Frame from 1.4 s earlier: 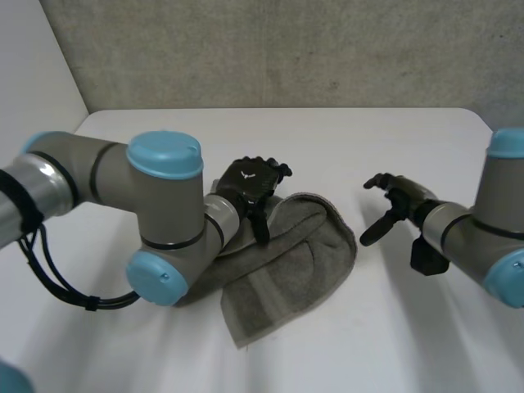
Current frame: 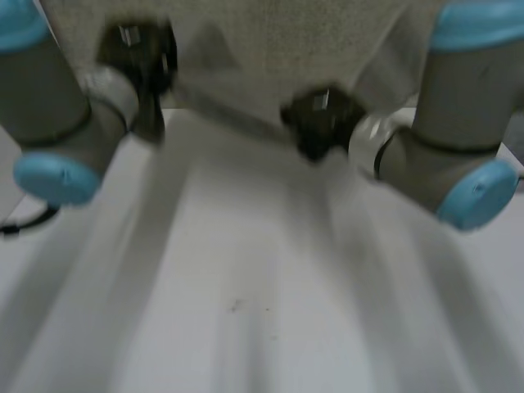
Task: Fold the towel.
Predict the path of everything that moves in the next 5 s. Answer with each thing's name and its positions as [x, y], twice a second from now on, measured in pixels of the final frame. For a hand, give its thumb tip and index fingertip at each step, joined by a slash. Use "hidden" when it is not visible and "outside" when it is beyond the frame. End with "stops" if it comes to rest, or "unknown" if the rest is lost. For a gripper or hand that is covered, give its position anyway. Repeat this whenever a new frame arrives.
gray towel: [269, 94] [258, 143] [248, 192] [244, 211] [271, 179] [310, 187] [346, 234] [325, 221] [297, 243] [286, 251] [282, 250]
left robot hand: [165, 90]/[173, 75] [149, 150]/[157, 134] [133, 209]/[141, 192] [122, 231]/[129, 213] [87, 155]/[95, 135] [134, 163]/[149, 119] [243, 254]/[267, 172] [307, 261]/[316, 204] [216, 241]/[221, 213] [190, 239]/[198, 216] [178, 238]/[187, 216]
right robot hand: [309, 155]/[290, 132] [322, 182]/[291, 154] [335, 209]/[293, 176] [327, 230]/[291, 211] [388, 119]/[367, 102] [439, 65]/[419, 45] [445, 99]/[425, 78] [423, 90]/[397, 62] [417, 151]/[390, 125] [356, 225]/[328, 195] [325, 225]/[296, 181]

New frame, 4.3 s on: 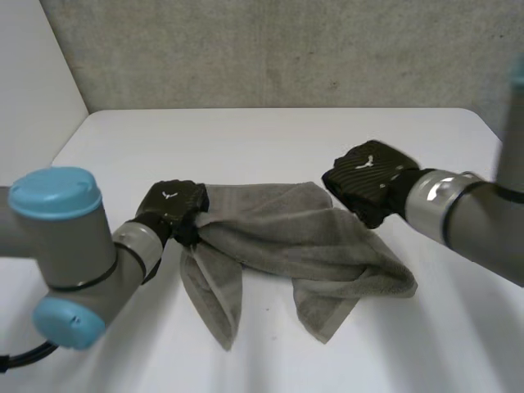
gray towel: [288, 251] [284, 251] [282, 249] [257, 229] [233, 209] [228, 212] [228, 215] [244, 208] [264, 238] [276, 240] [278, 240]
left robot hand: [195, 238]/[202, 215] [182, 239]/[191, 217] [176, 228]/[187, 206] [170, 237]/[184, 212] [164, 246]/[182, 217] [151, 264]/[176, 212] [159, 269]/[178, 222] [131, 189]/[149, 158] [155, 199]/[171, 163] [171, 239]/[194, 203] [185, 258]/[205, 230]
right robot hand: [368, 224]/[341, 201] [338, 226]/[309, 185] [304, 213]/[284, 192] [322, 236]/[300, 215] [340, 259]/[316, 239] [360, 260]/[338, 236] [362, 262]/[342, 239] [385, 218]/[363, 194] [368, 221]/[348, 202] [375, 211]/[357, 194] [378, 216]/[359, 197]

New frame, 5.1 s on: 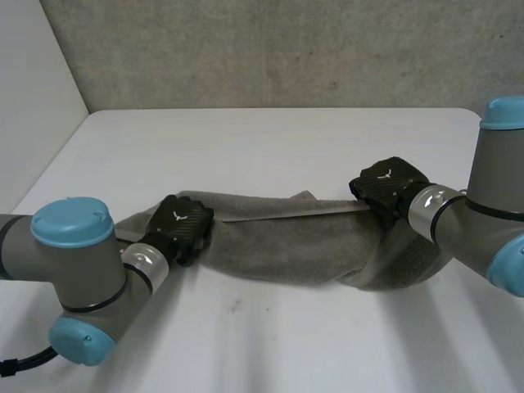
gray towel: [278, 241] [278, 242] [278, 243] [255, 192] [262, 232] [237, 72] [257, 216] [255, 224] [255, 226] [266, 171] [283, 157]
left robot hand: [188, 261]/[207, 234] [175, 246]/[191, 220] [169, 238]/[184, 213] [106, 166]/[122, 142] [134, 205]/[147, 187] [91, 107]/[106, 87] [113, 241]/[122, 224] [126, 228]/[152, 180] [133, 227]/[151, 191] [66, 135]/[81, 102] [104, 182]/[118, 165]
right robot hand: [377, 218]/[359, 199] [375, 221]/[356, 202] [373, 223]/[355, 204] [407, 166]/[385, 144] [400, 175]/[377, 161] [365, 101]/[338, 79] [362, 258]/[338, 239] [361, 268]/[336, 247] [360, 274]/[337, 255] [440, 145]/[413, 120] [431, 174]/[401, 159]

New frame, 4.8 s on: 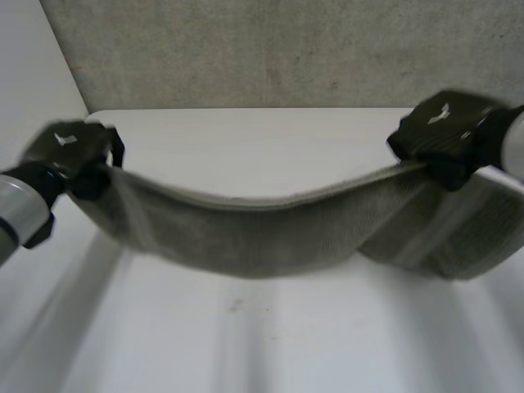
gray towel: [295, 227] [265, 53] [261, 187] [258, 192] [255, 196] [252, 201] [252, 201] [251, 197] [268, 217] [280, 223] [280, 205]
left robot hand: [104, 182]/[118, 165] outside [98, 189]/[106, 177] [91, 193]/[99, 181] [83, 197]/[91, 185] [75, 201]/[84, 188] [76, 201]/[85, 189] [78, 203]/[87, 191] [86, 234]/[97, 222] [118, 214]/[128, 201] [146, 179]/[155, 163]
right robot hand: [431, 174]/[401, 159] outside [346, 233]/[323, 215] [360, 250]/[335, 224] [373, 268]/[348, 233] [386, 286]/[360, 242] [384, 271]/[364, 240] [393, 241]/[379, 221] [459, 239]/[444, 227] [458, 209]/[443, 200] [425, 170]/[413, 157]

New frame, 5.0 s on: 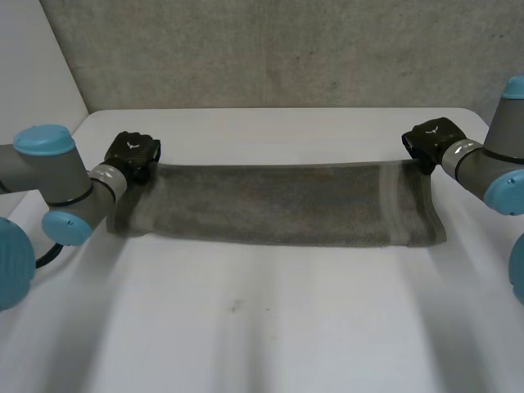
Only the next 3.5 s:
gray towel: [280, 205] [278, 209] [278, 209] [272, 212] [266, 215] [260, 219] [264, 218] [337, 240]
left robot hand: [146, 179]/[155, 163] [152, 187]/[171, 128] [144, 228]/[160, 150] [146, 225]/[160, 145] [147, 221]/[161, 140] [149, 217]/[161, 135] [175, 221]/[187, 137] [166, 194]/[177, 102]
right robot hand: [425, 170]/[413, 157] [423, 161]/[402, 106] [423, 249]/[399, 194] [373, 239]/[344, 183] [322, 229]/[288, 173] [271, 219]/[233, 162] [346, 244]/[334, 221] [414, 226]/[394, 204]

